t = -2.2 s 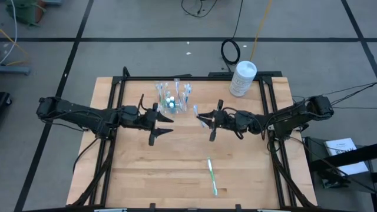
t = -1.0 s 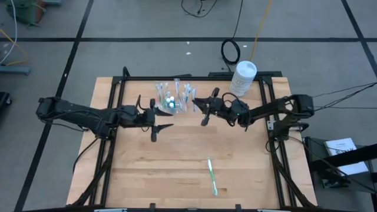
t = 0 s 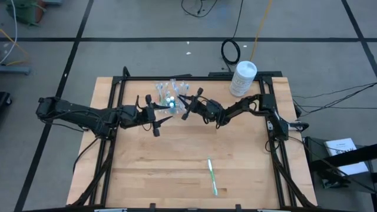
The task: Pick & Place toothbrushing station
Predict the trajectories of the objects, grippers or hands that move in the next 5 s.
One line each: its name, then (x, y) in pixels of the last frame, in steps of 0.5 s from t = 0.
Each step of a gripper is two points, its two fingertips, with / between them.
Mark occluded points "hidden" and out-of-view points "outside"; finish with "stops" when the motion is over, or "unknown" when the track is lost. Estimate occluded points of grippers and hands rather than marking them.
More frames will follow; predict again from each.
robot's right gripper: (178, 96)/(178, 95) (182, 95)/(183, 94) (183, 97)/(184, 96) (183, 100)/(185, 98) (186, 106)/(190, 101) (193, 147)/(195, 141) (214, 165)/(218, 161) (207, 171)/(210, 167) (205, 164)/(205, 163) (205, 166)/(205, 165) (203, 169)/(205, 164)

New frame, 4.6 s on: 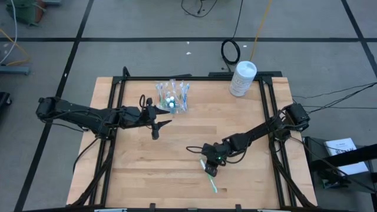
green and white toothbrush: (209, 176) (207, 176) (207, 173) (207, 159) (200, 148) (197, 148) (196, 154) (195, 159) (194, 159) (193, 154) (193, 151)
robot's left gripper: (170, 112)/(172, 120) (170, 112)/(172, 120) (170, 112)/(172, 120) (171, 114)/(172, 121) (174, 122)/(176, 127) (184, 130)/(187, 132) (193, 143)/(194, 146) (197, 149)/(197, 153) (197, 148)/(198, 151) (198, 148)/(198, 148) (198, 144)/(198, 144)
robot's right gripper: (206, 166)/(206, 166) (202, 170)/(204, 165) (199, 166)/(200, 162) (198, 160)/(198, 159) (192, 155)/(191, 154) (191, 158)/(190, 158) (190, 162)/(190, 162) (190, 170)/(190, 170) (189, 167)/(189, 167) stops

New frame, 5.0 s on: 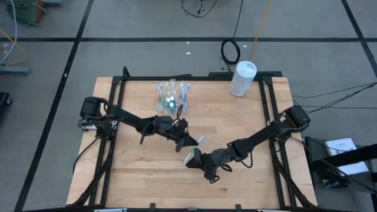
green and white toothbrush: (193, 151) (193, 141) (186, 127) (185, 129) (185, 130) (186, 133) (186, 134) (186, 133) (186, 131) (186, 129) (186, 126)
robot's left gripper: (198, 144)/(198, 144) (197, 137)/(197, 137) (189, 123)/(189, 123) (187, 126)/(187, 127) (187, 128)/(187, 129) (186, 133)/(186, 133) (186, 137)/(186, 138) (187, 133)/(187, 134) (189, 127)/(188, 133) (189, 128)/(187, 138) (191, 127)/(191, 132)
robot's right gripper: (188, 167)/(186, 166) (188, 157)/(187, 153) (191, 147)/(190, 142) (185, 136)/(185, 132) (183, 138)/(183, 133) (189, 138)/(189, 133) (185, 140)/(184, 135) (186, 144)/(185, 141) (185, 137)/(185, 136) (185, 131)/(185, 131) (185, 130)/(185, 129)

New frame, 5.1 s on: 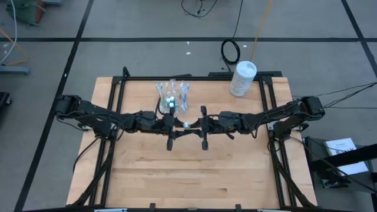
green and white toothbrush: (186, 126) (186, 127) (186, 125) (186, 123) (173, 108) (160, 97) (158, 94) stops
robot's left gripper: (191, 127)/(191, 131) (192, 124)/(191, 133) (192, 127)/(192, 130) (191, 126)/(191, 127) (179, 114)/(179, 115) (162, 97)/(162, 97) (160, 94)/(161, 95) (161, 98)/(161, 99) (161, 100)/(162, 101) (158, 100)/(159, 101) (160, 101)/(162, 105)

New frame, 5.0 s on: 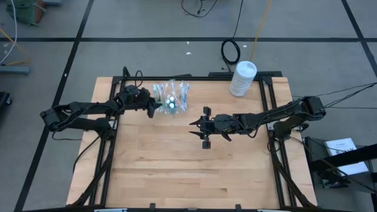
robot's left gripper: (160, 101)/(162, 105) (159, 96)/(161, 101) (160, 99)/(161, 104) (163, 99)/(165, 102) (169, 92)/(171, 95) (170, 94)/(172, 97) (169, 92)/(169, 92) (163, 87)/(164, 87) (158, 86)/(159, 86) (160, 90)/(161, 90) (159, 91)/(162, 93)

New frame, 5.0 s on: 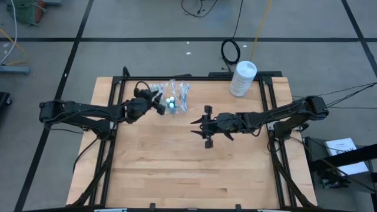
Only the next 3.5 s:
robot's left gripper: (159, 91)/(162, 93) (153, 88)/(158, 93) (144, 92)/(145, 94) (136, 96)/(137, 97) (134, 102)/(134, 103) (138, 107)/(139, 109) (145, 113)/(145, 115) (145, 114)/(146, 115)
robot's right gripper: (190, 130)/(191, 123) (200, 126)/(200, 120) (207, 121)/(207, 114) (219, 122)/(219, 115) (237, 122)/(237, 115) (241, 124)/(241, 118) (240, 128)/(239, 122) (239, 130)/(238, 124)

